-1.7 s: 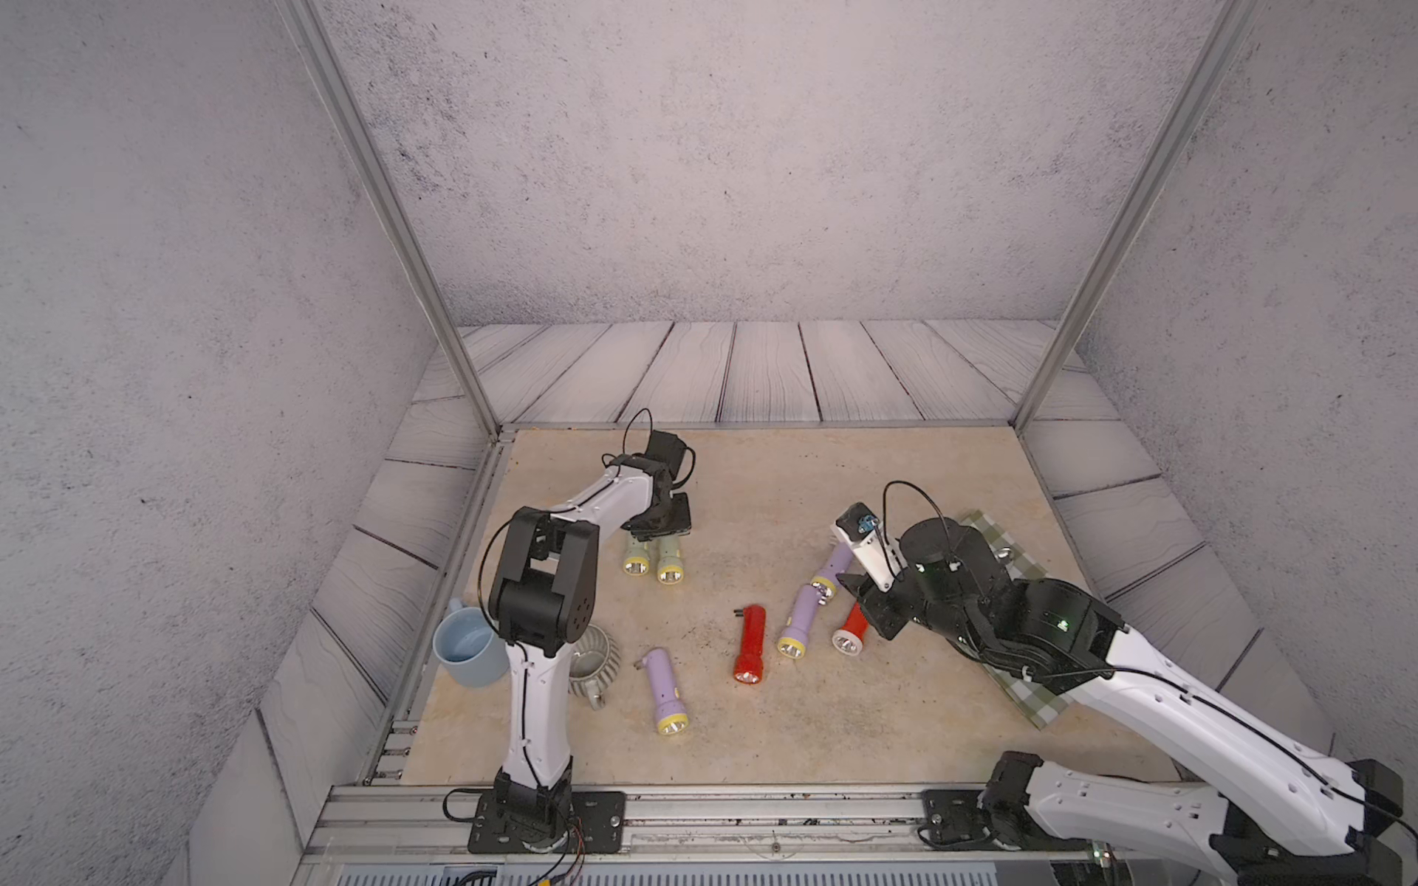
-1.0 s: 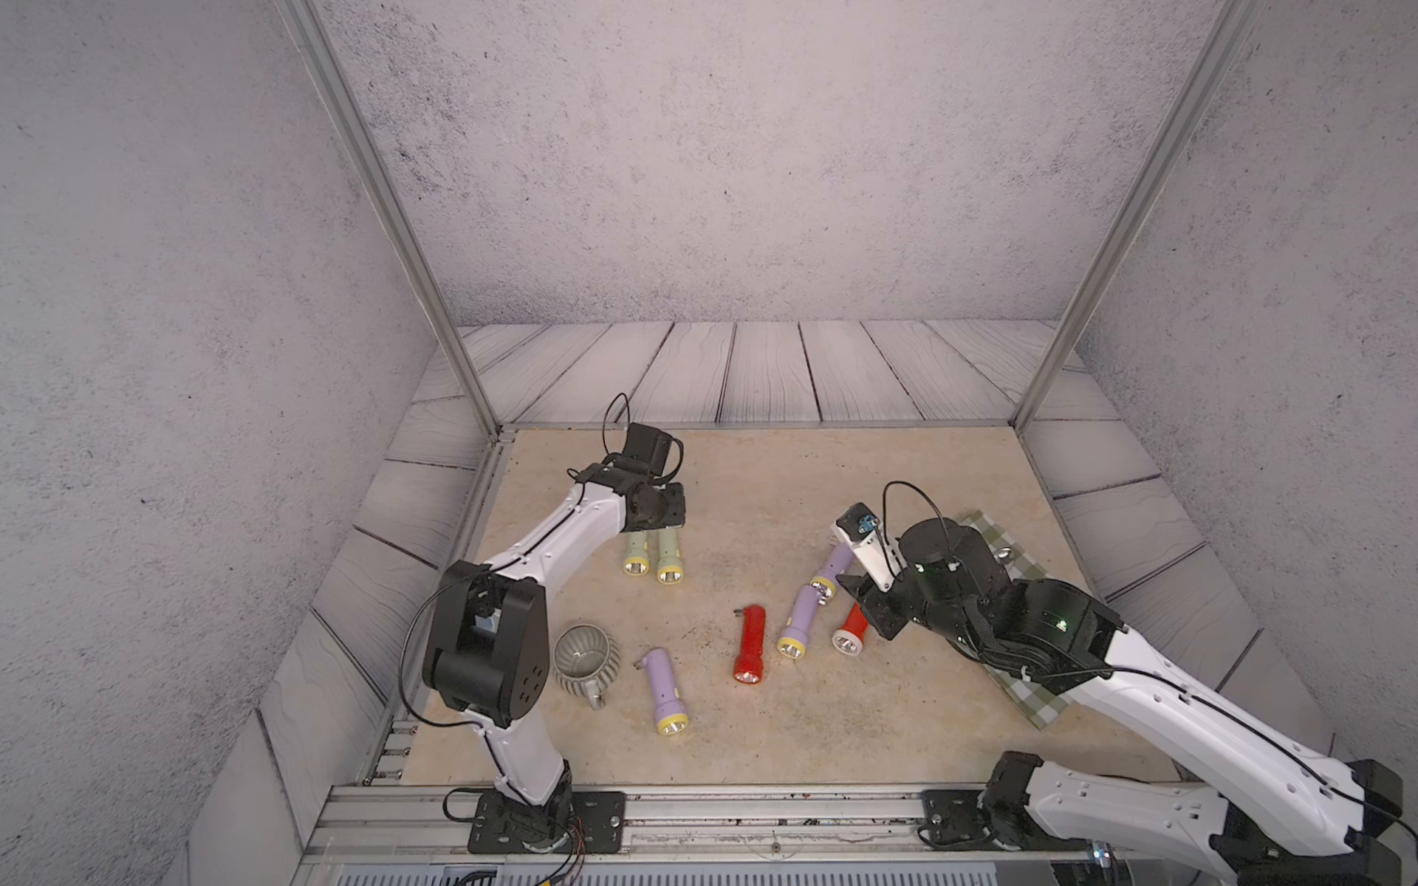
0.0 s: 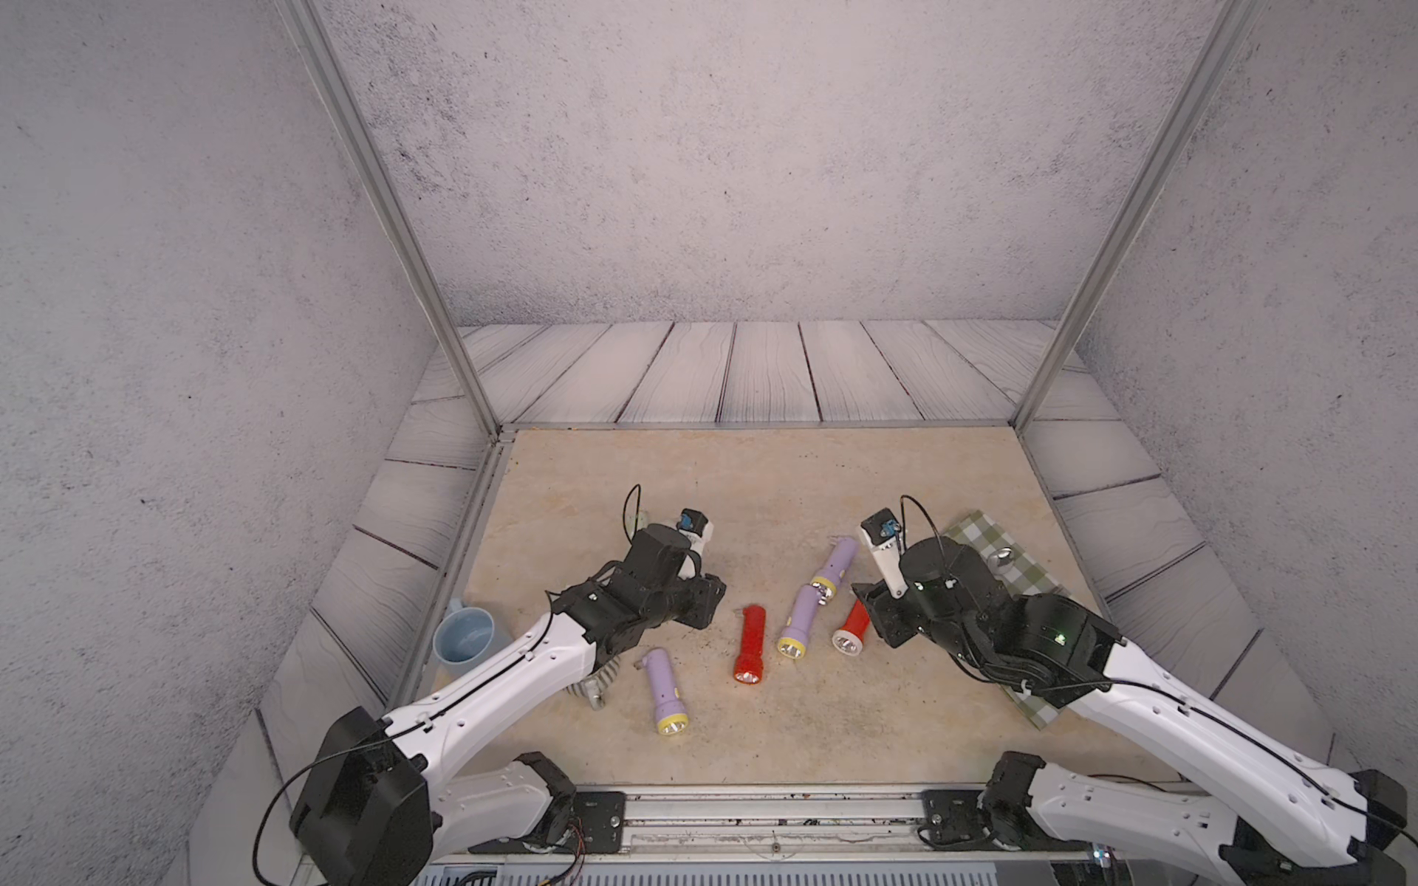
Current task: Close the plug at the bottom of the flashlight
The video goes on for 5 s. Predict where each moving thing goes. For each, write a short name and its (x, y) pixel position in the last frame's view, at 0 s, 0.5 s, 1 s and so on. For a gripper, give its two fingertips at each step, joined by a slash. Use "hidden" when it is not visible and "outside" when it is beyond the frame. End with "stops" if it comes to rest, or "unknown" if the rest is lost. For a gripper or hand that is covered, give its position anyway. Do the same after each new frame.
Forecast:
red flashlight: (749, 645) (749, 645) (749, 645) (746, 644) (739, 643) (736, 640) (754, 611) (766, 594) (760, 585) stops
robot's left gripper: (701, 584)/(725, 591) (717, 616)/(741, 625) (726, 620)/(751, 629) (734, 618)/(761, 628) (735, 624)/(761, 635) (738, 626)/(758, 634) (768, 566)/(788, 577) (787, 592)/(800, 612) (780, 567)/(788, 590) stops
robot's right gripper: (857, 585)/(888, 566) (876, 595)/(914, 580) (876, 595)/(921, 582) (878, 591)/(929, 578) (878, 589)/(929, 577) (878, 589)/(929, 577) (874, 584)/(924, 572) (872, 566)/(915, 551) (838, 566)/(868, 542) (808, 531)/(827, 508) (786, 569)/(799, 538)

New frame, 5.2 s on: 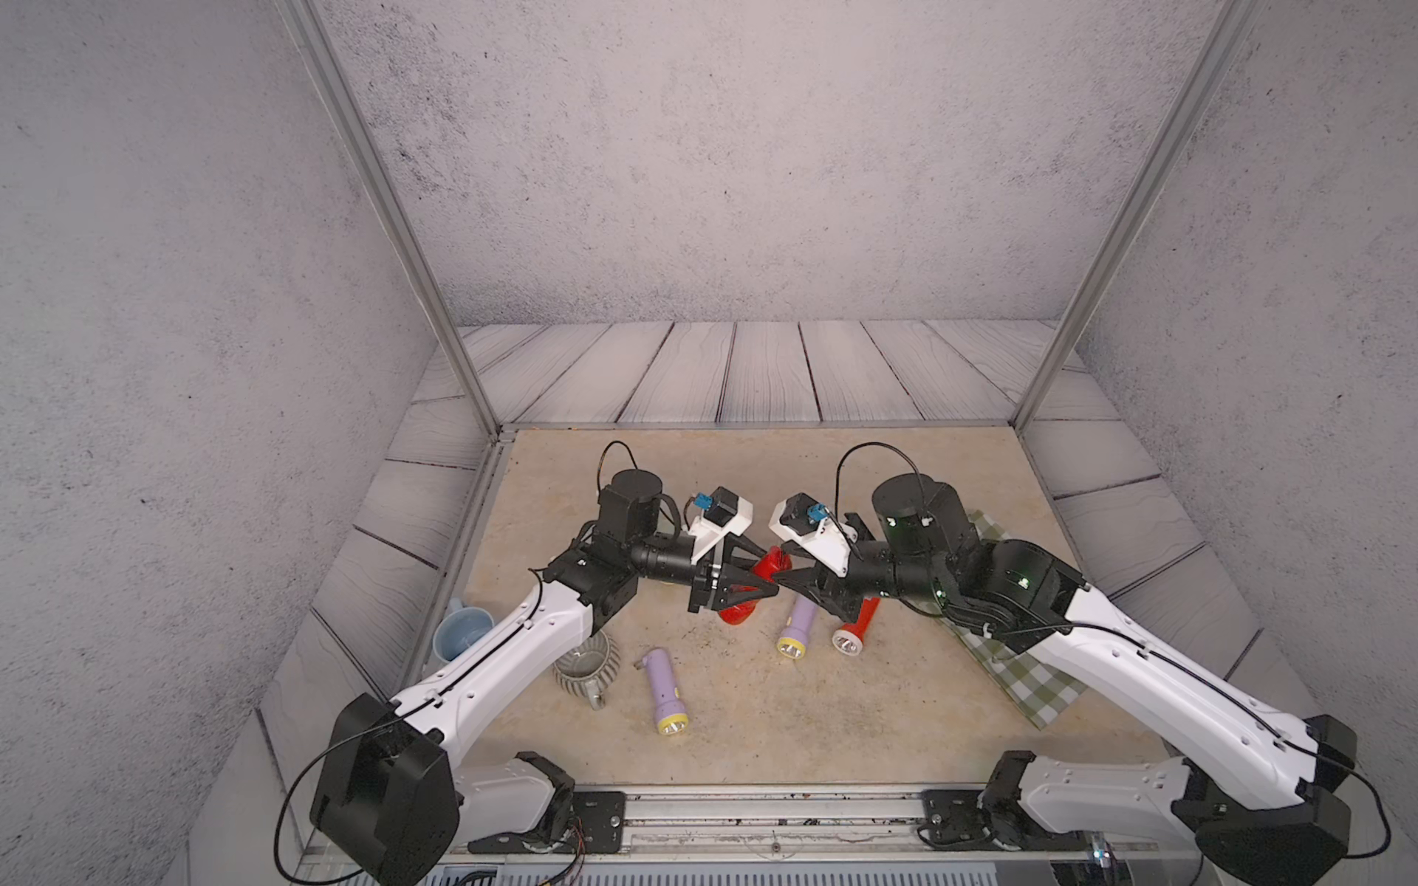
red flashlight: (756, 587) (756, 587) (755, 587) (753, 587) (752, 586) (752, 582) (752, 577) (751, 571) (728, 530) (706, 529) (708, 537)
robot's left gripper: (778, 564)/(778, 588) (779, 566)/(779, 589) (779, 566)/(779, 589) (778, 567)/(778, 589) (776, 564)/(777, 586) (775, 562)/(777, 583) (775, 560)/(776, 583) (772, 548)/(776, 570) (730, 502)/(749, 507) (698, 514)/(719, 512) (703, 527)/(723, 525)
robot's right gripper: (786, 574)/(799, 540) (773, 581)/(786, 548) (773, 578)/(783, 551) (774, 578)/(781, 558) (774, 572)/(778, 562) (774, 573)/(775, 572) (804, 571)/(818, 539) (798, 571)/(813, 537) (822, 565)/(844, 536) (841, 573)/(866, 549) (841, 570)/(867, 547)

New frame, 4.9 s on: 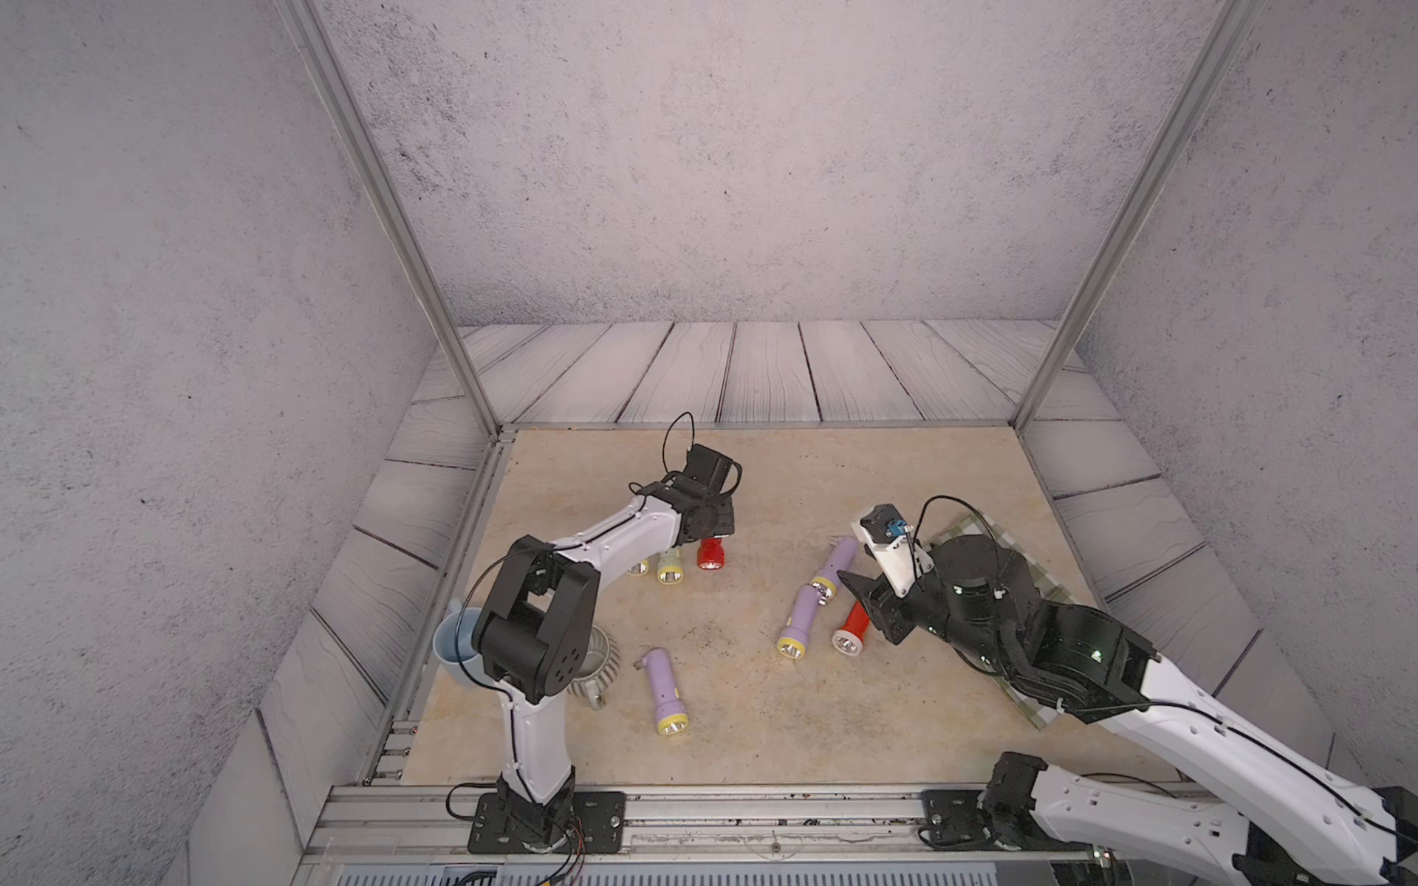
purple flashlight with yellow head: (798, 622) (798, 622) (798, 622) (798, 622) (798, 622) (798, 622) (798, 622) (797, 622) (794, 620) (780, 614) (767, 588)
robot's left gripper: (703, 521)/(723, 519) (692, 533)/(712, 530) (693, 538)/(712, 535) (688, 539)/(716, 534) (696, 489)/(728, 486) (771, 583)/(802, 596) (789, 608)/(819, 623) (788, 600)/(818, 616) (789, 604)/(814, 617) (784, 601)/(802, 613) (771, 568)/(788, 587)
robot's right gripper: (841, 572)/(867, 549) (841, 568)/(867, 546) (838, 567)/(865, 545) (840, 566)/(866, 545) (848, 560)/(877, 540) (895, 537)/(926, 526) (891, 537)/(922, 527) (890, 537)/(921, 527) (890, 536)/(921, 527) (890, 535)/(921, 527) (870, 539)/(899, 530)

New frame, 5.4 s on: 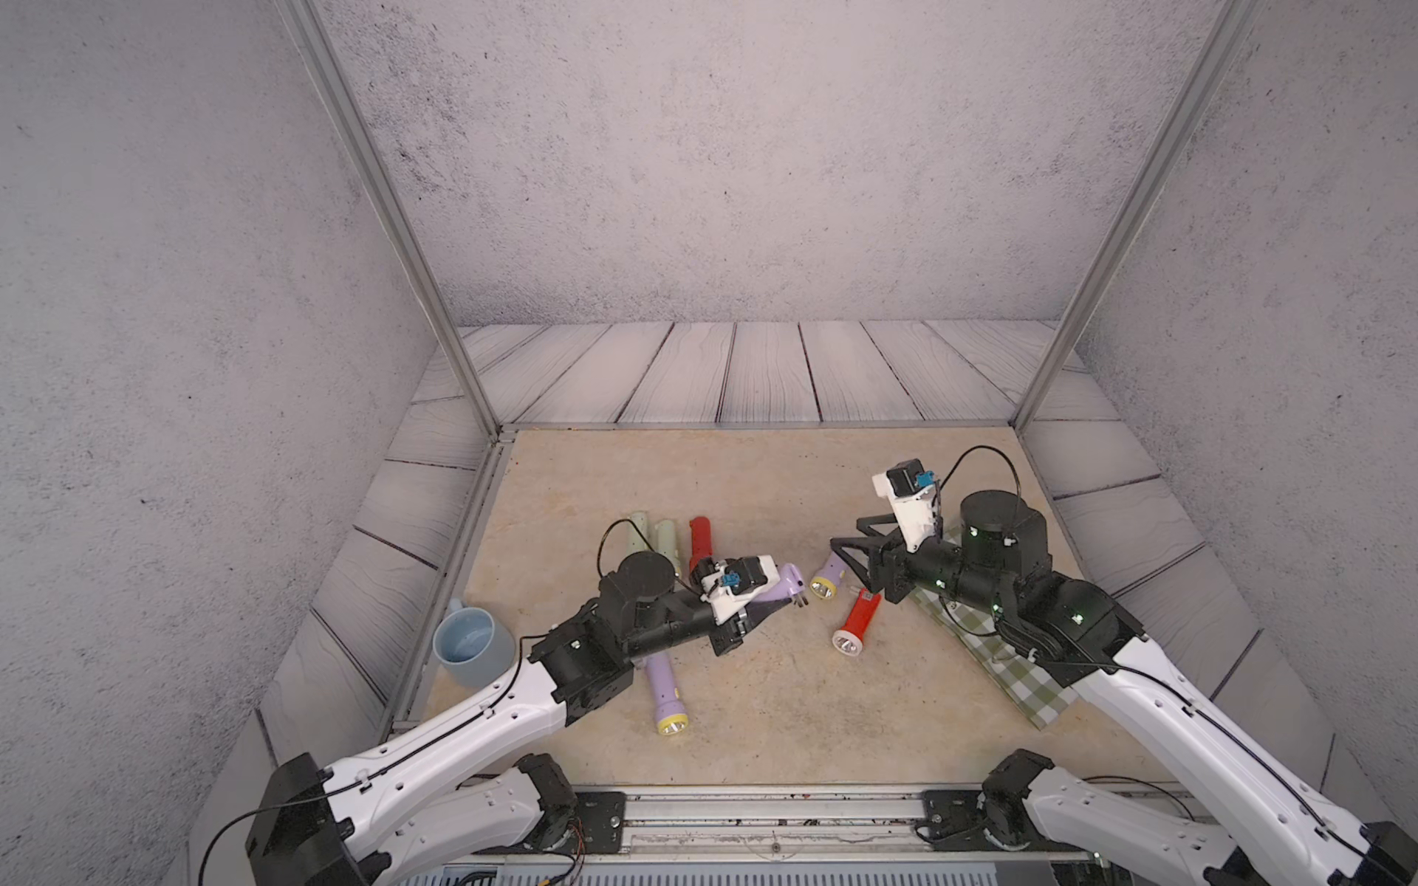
purple flashlight with yellow head: (758, 596) (745, 585) (749, 586) (751, 589) (753, 587) (753, 587) (753, 587) (755, 588) (756, 586) (757, 549) (752, 502)
robot's left gripper: (776, 571)/(788, 598) (765, 561)/(773, 589) (774, 568)/(779, 598) (777, 571)/(780, 600) (778, 570)/(781, 599) (779, 570)/(781, 599) (779, 572)/(781, 601) (780, 578)/(781, 606) (780, 578)/(780, 607) (779, 539)/(786, 564) (754, 480)/(774, 486)
robot's right gripper: (833, 543)/(858, 525) (802, 570)/(817, 531) (791, 576)/(794, 543) (789, 576)/(790, 547) (787, 580)/(789, 548) (787, 579)/(788, 552) (783, 574)/(783, 558) (782, 567)/(781, 560) (782, 557)/(783, 554) (838, 516)/(842, 513) (868, 560)/(880, 556)

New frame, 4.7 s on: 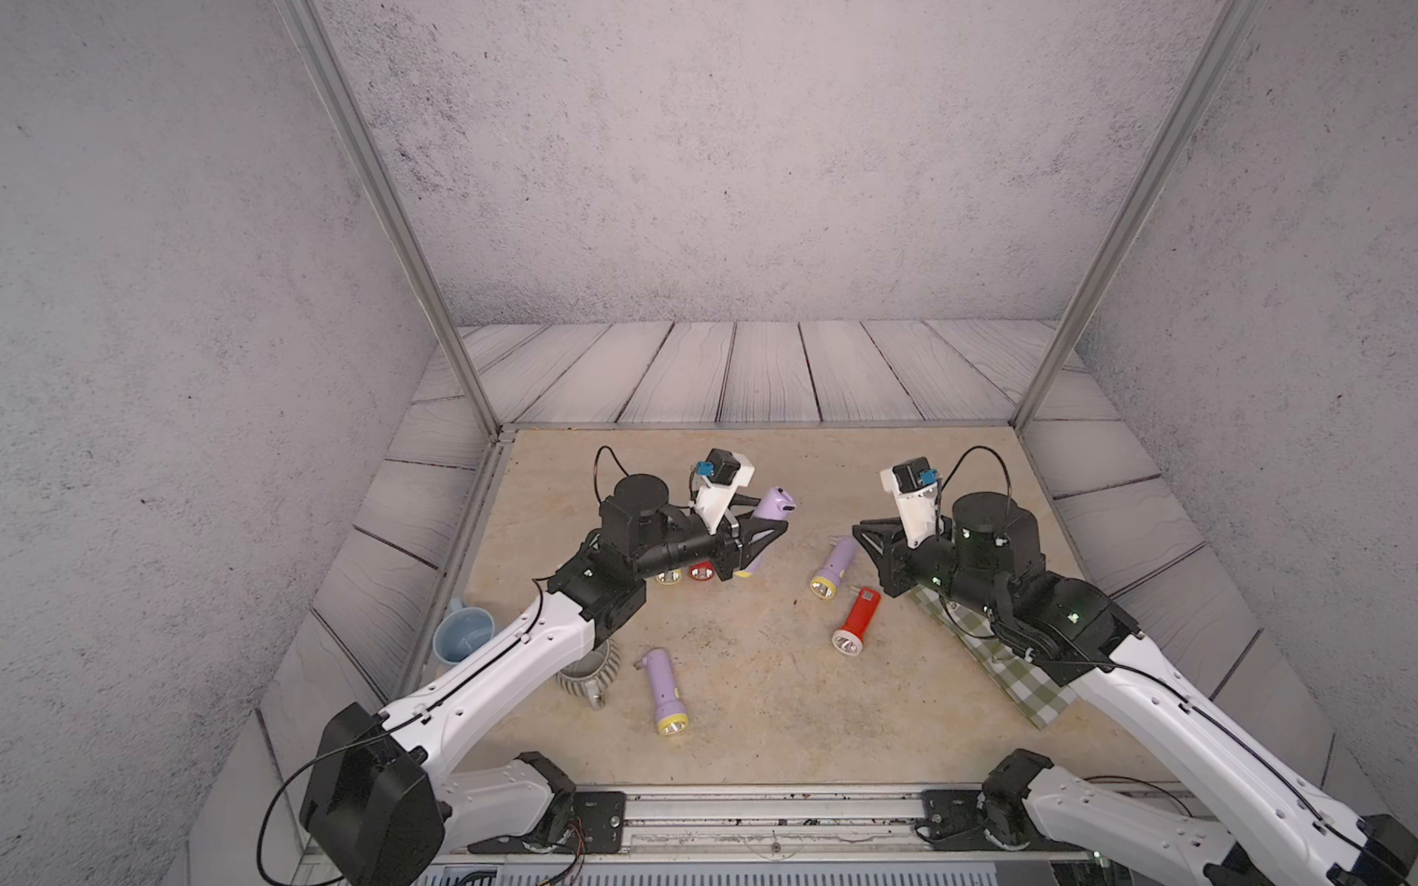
robot's left gripper: (771, 507)/(786, 524) (754, 484)/(774, 485) (749, 531)/(768, 528) (743, 536)/(763, 533) (730, 540)/(749, 537) (725, 541)/(749, 538) (723, 532)/(753, 530) (795, 511)/(827, 519) (831, 539)/(860, 552) (837, 548)/(864, 565) (832, 556)/(854, 571)
robot's right gripper: (854, 530)/(861, 527) (882, 567)/(895, 563) (892, 576)/(906, 572) (890, 579)/(906, 574) (884, 581)/(901, 575) (884, 581)/(901, 575) (884, 581)/(901, 575) (901, 577)/(919, 573) (912, 575)/(943, 572) stops

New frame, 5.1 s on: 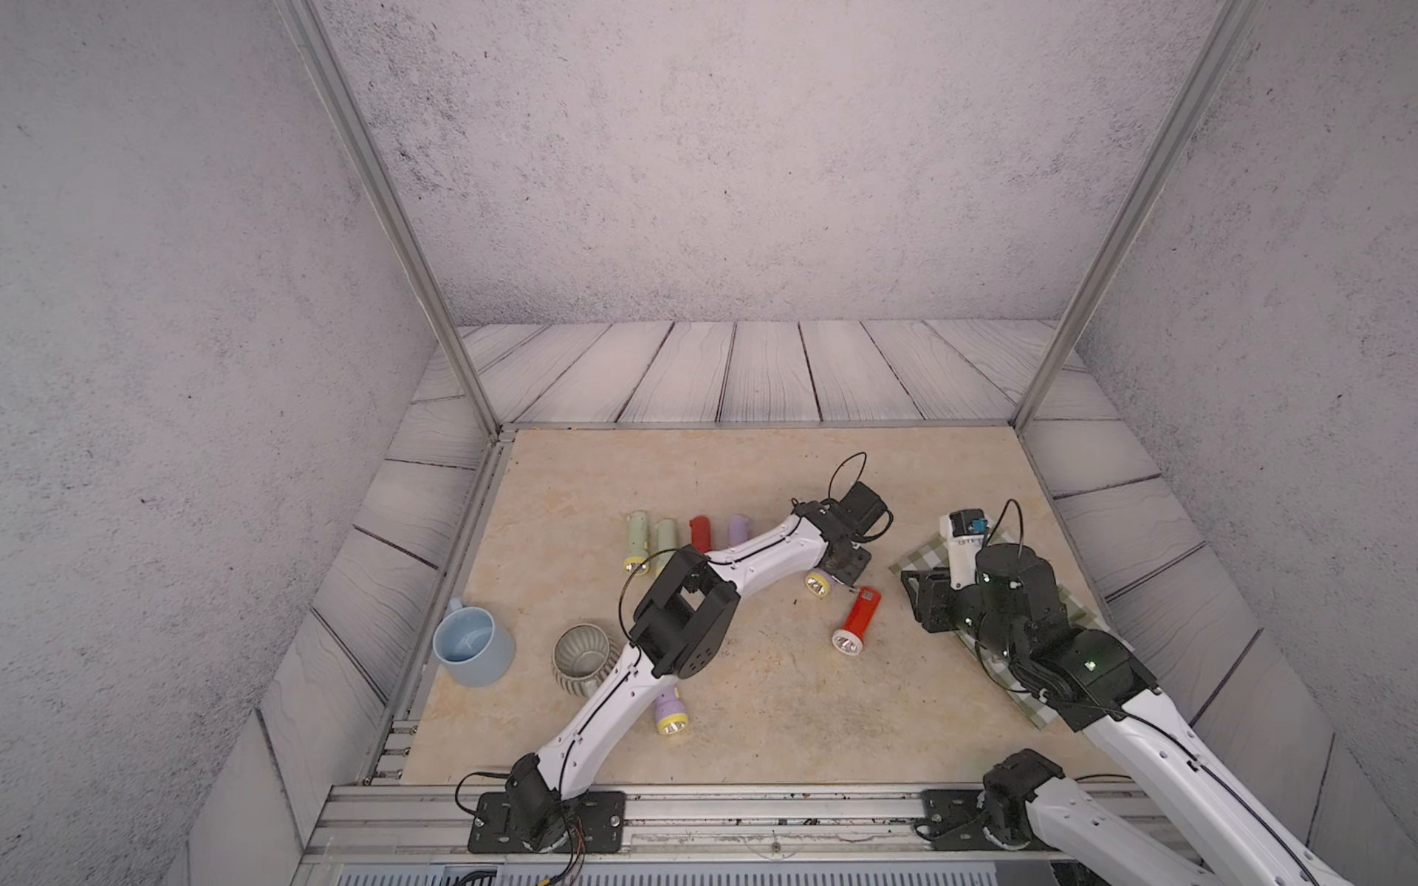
purple flashlight with yellow head: (831, 565) (810, 540) (775, 547) (747, 584) (744, 594) (747, 588) stops
robot's left gripper: (835, 559)/(850, 569) (817, 546)/(835, 557) (780, 535)/(798, 551) (757, 571)/(769, 597) stops
robot's right gripper: (905, 575)/(935, 573) (904, 575)/(934, 574) (884, 550)/(910, 547) (829, 524)/(847, 513) (809, 556)/(817, 531) (791, 594)/(804, 555) (779, 583)/(791, 549) (769, 590)/(779, 558) (769, 589)/(777, 562) (765, 585)/(771, 568) (762, 576)/(763, 575)

